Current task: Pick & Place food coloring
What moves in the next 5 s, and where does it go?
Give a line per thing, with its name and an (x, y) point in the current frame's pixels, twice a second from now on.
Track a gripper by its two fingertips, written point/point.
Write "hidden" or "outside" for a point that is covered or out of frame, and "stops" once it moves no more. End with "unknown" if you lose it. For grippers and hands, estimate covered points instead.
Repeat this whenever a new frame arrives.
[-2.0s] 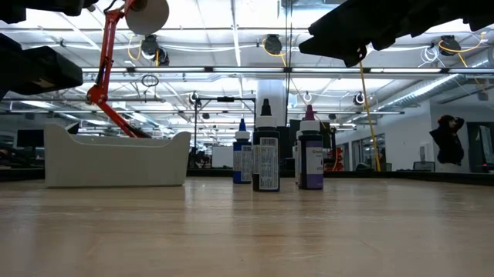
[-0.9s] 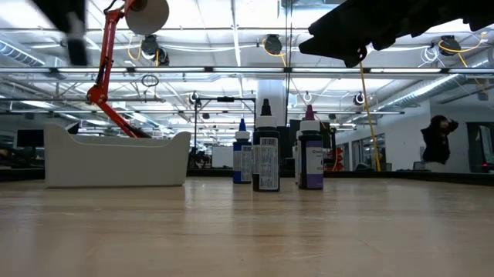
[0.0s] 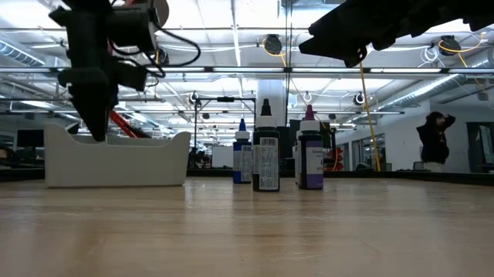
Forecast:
robot's left gripper: (105, 141)/(104, 141) (108, 155)/(108, 155) (108, 167)/(107, 166) (112, 160)/(111, 157) (105, 106)/(99, 94) outside outside outside outside outside outside

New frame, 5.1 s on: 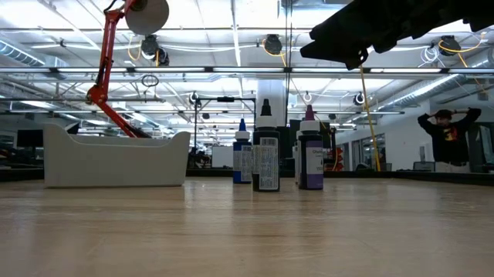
robot's left gripper: outside outside outside (116, 48)/(113, 48) (103, 127)/(100, 126) (102, 156)/(100, 155) (109, 158)/(107, 157) (112, 158)/(107, 156) (123, 130)/(118, 121) (136, 29)/(125, 12) (120, 66)/(111, 53)

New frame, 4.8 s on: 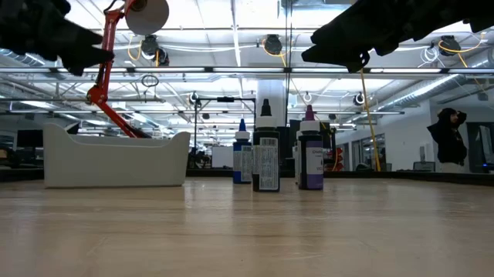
purple food coloring bottle: (310, 152) (310, 152) (310, 152) (310, 152) (310, 152) (309, 150) (308, 149) (279, 94) (198, 42) (167, 115) (162, 143)
robot's left gripper: (118, 54)/(108, 39) (126, 73)/(118, 61) (128, 70)/(117, 57) stops
robot's right gripper: (309, 45)/(304, 57) (310, 43)/(305, 55) (313, 50)/(308, 61) (303, 97)/(305, 100) (302, 137)/(304, 139) (297, 128)/(300, 132) (300, 132)/(302, 134) (268, 79)/(270, 81) (192, 25)/(194, 29) (155, 104)/(157, 106) (158, 132)/(159, 132)

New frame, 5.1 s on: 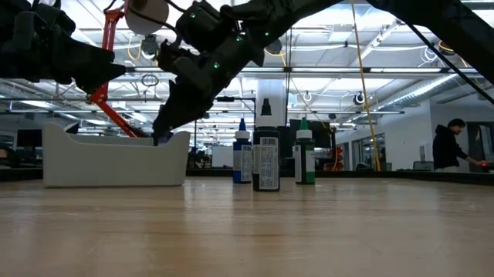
blue food coloring bottle: (242, 155) (242, 155) (242, 155) (242, 155) (242, 155) (242, 155) (245, 154) (248, 154) (227, 119) (200, 75) (181, 80)
robot's right gripper: (159, 135)/(160, 136) (158, 142)/(161, 143) (157, 146)/(161, 148) (154, 141)/(159, 142) (190, 103)/(193, 105) (231, 122)/(233, 120) (240, 143)/(243, 140) (240, 140)/(242, 139) (231, 115)/(232, 115) (190, 29)/(192, 33) (172, 69)/(174, 71)

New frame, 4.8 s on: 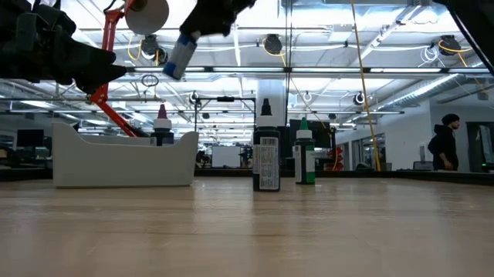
blue food coloring bottle: (184, 48) (177, 128) (177, 144) (179, 148) (174, 150) stops
white plastic bin: (124, 159) (124, 159) (130, 159) (137, 159) stops
robot's right gripper: (178, 31)/(180, 34) (172, 113)/(174, 113) (175, 132)/(176, 133) (176, 134)/(178, 135) (181, 115)/(185, 115) (255, 93)/(258, 94) (297, 110)/(300, 110) (294, 128)/(298, 129) (297, 125)/(300, 127) (298, 123)/(301, 124) (302, 135)/(305, 136)

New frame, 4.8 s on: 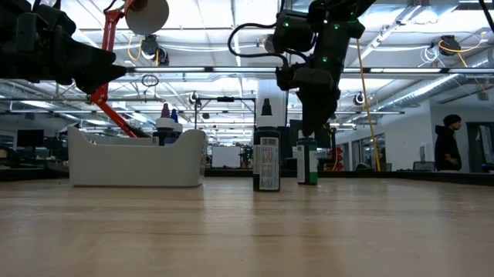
blue food coloring bottle: (174, 150) (174, 150) (174, 150) (174, 150) (172, 150) (165, 150) (160, 150) (147, 150) (144, 150) (140, 148) (138, 148)
green food coloring bottle: (307, 155) (285, 139) (263, 123) (210, 67) (198, 115) (193, 130) (191, 143) (190, 147) (185, 145) (176, 142) (188, 146)
robot's right gripper: (303, 134)/(307, 135) (302, 135)/(305, 136) (261, 106)/(263, 108) (215, 51)/(217, 53) (201, 100)/(202, 101) (197, 113)/(198, 114) (206, 132)/(207, 132) (205, 135)/(206, 135) (194, 130)/(195, 130) (183, 123)/(185, 124) (175, 118)/(178, 119)

